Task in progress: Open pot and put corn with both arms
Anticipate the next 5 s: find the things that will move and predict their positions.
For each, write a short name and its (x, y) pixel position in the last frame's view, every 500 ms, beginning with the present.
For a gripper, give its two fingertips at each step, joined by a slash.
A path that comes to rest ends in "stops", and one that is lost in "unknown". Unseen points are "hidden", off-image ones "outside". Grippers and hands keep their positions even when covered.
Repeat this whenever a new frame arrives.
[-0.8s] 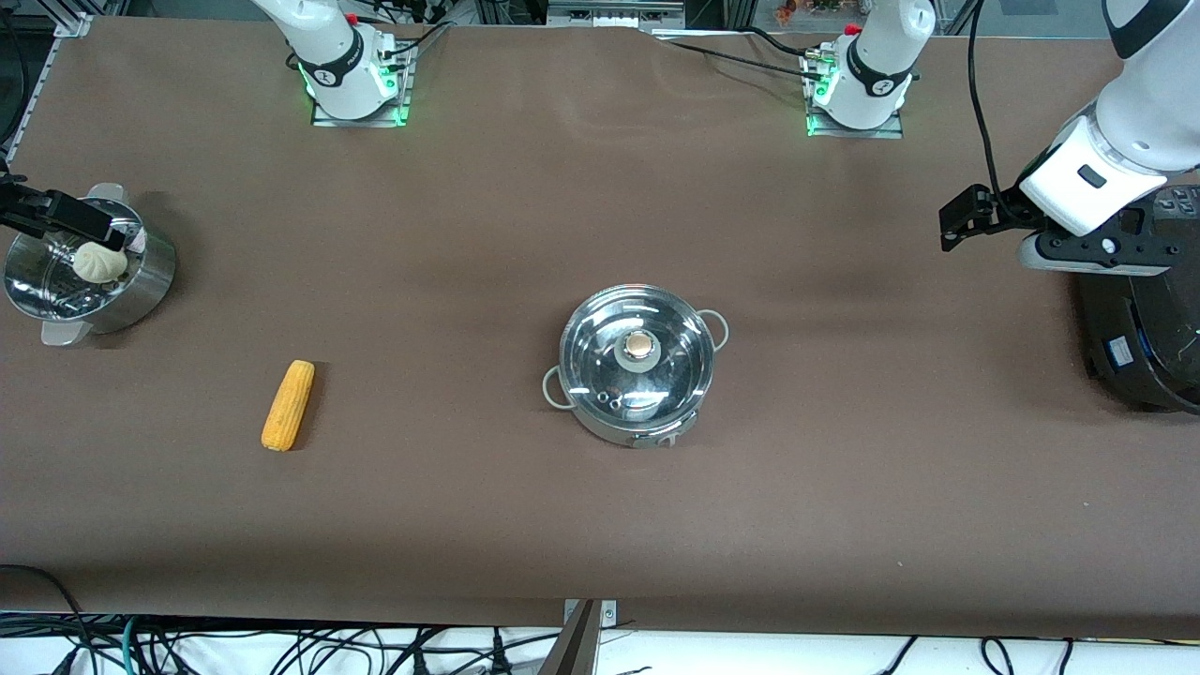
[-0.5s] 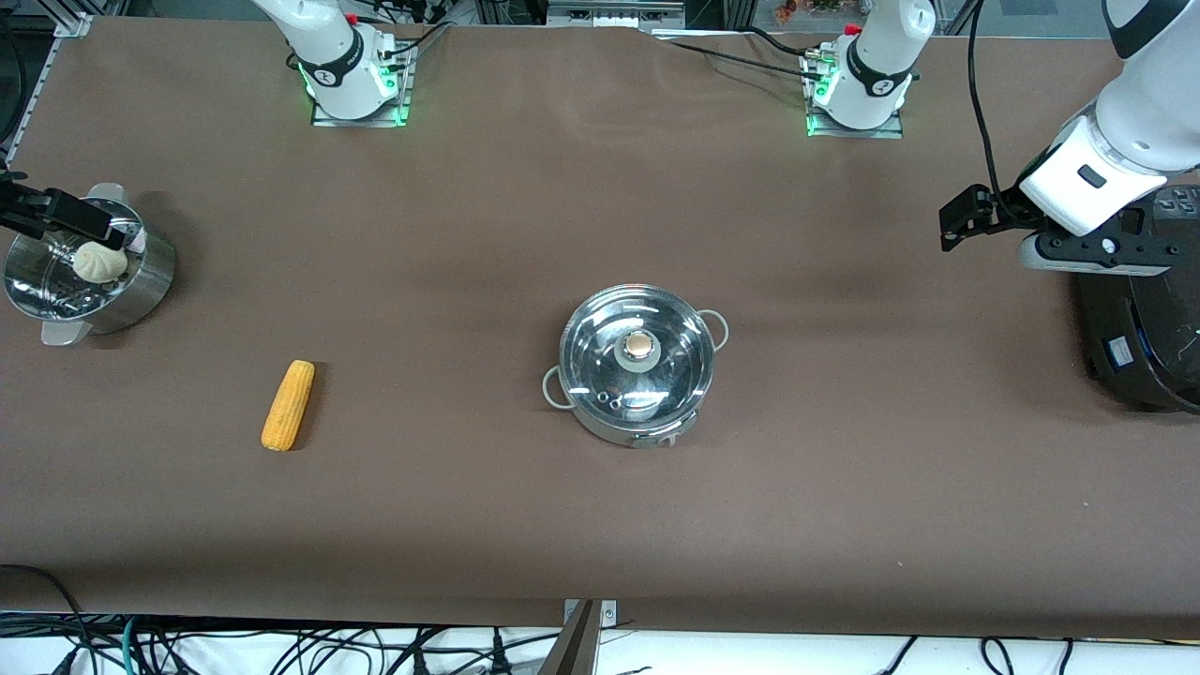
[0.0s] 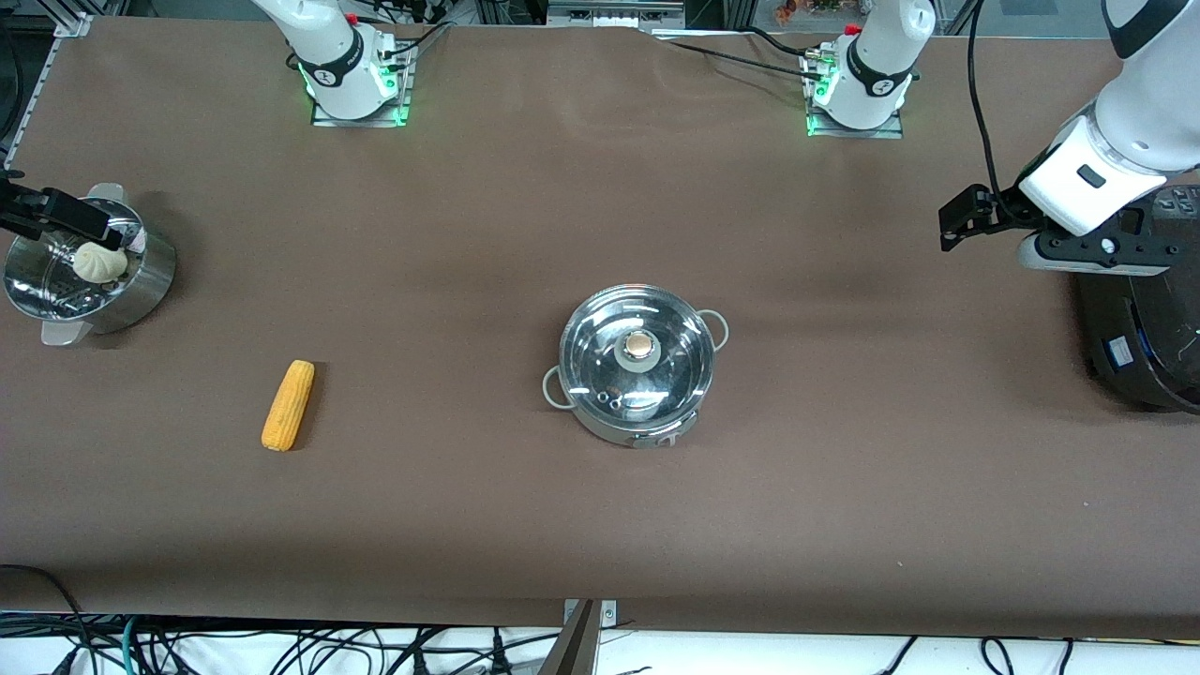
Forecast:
yellow corn cob: (287, 405) (287, 405) (287, 405) (287, 405) (287, 405) (287, 405) (287, 405) (287, 405) (286, 397) (286, 346) (417, 301)
glass pot lid with knob: (637, 354) (637, 354) (637, 354) (637, 354) (637, 354) (637, 354) (636, 353) (702, 355) (824, 365) (861, 366) (848, 362)
robot's left gripper: (945, 243)/(1021, 248) (868, 230)/(941, 244) (706, 275)/(771, 295) (605, 323)/(662, 346) (600, 325)/(653, 350) (608, 330)/(656, 352) (623, 340)/(650, 353) (658, 312)/(690, 325) (830, 351)/(859, 367) (864, 353)/(887, 368) (849, 341)/(876, 361)
robot's right gripper: (43, 234)/(115, 244) (43, 235)/(115, 244) (43, 236)/(115, 246) (51, 247)/(122, 256) (126, 310)/(189, 317) (211, 366)/(261, 374) (241, 403)/(289, 408) (256, 420)/(303, 424) (285, 415)/(311, 417) (252, 364)/(279, 365) (411, 308)/(433, 311)

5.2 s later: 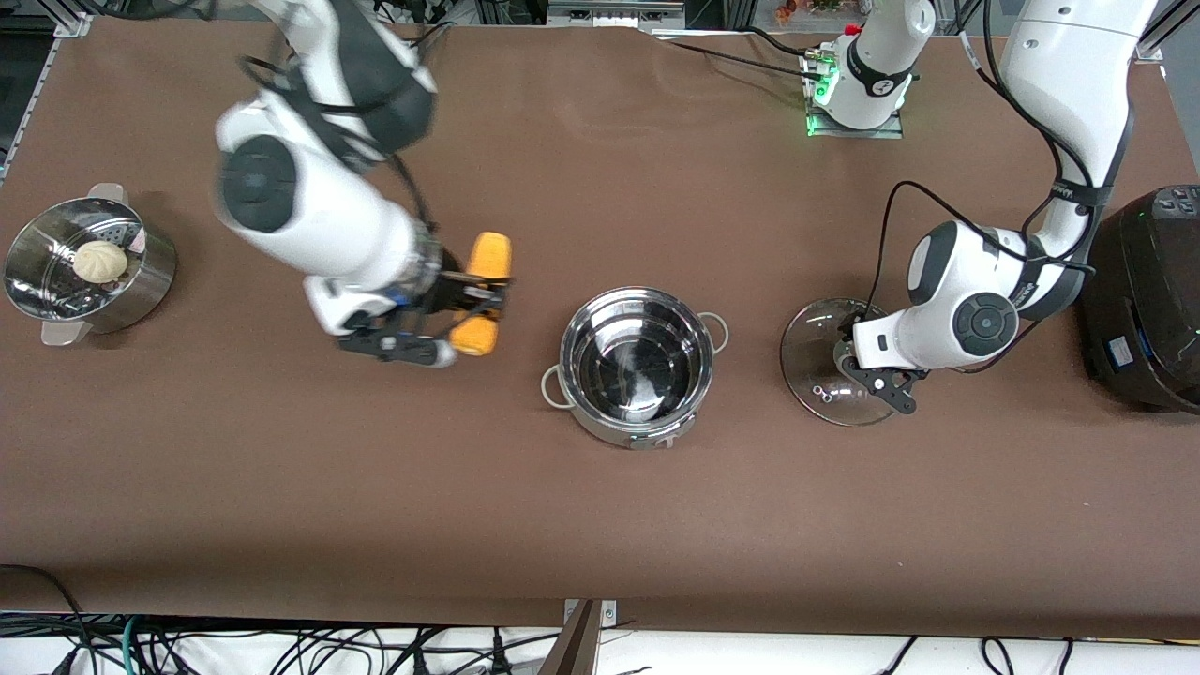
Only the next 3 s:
yellow corn cob: (482, 294) (589, 317) (620, 326) (633, 348) (650, 366) (662, 369) (664, 369)
robot's left gripper: (850, 337)/(886, 363) (867, 307)/(923, 333) (913, 272)/(984, 291) (1001, 261)/(1080, 268) (980, 262)/(1056, 266) stops
robot's right gripper: (476, 312)/(498, 316) (596, 328)/(616, 331) (611, 339)/(630, 342) (595, 330)/(645, 337) (444, 330)/(507, 338) (232, 323)/(298, 342) (132, 253)/(197, 280)

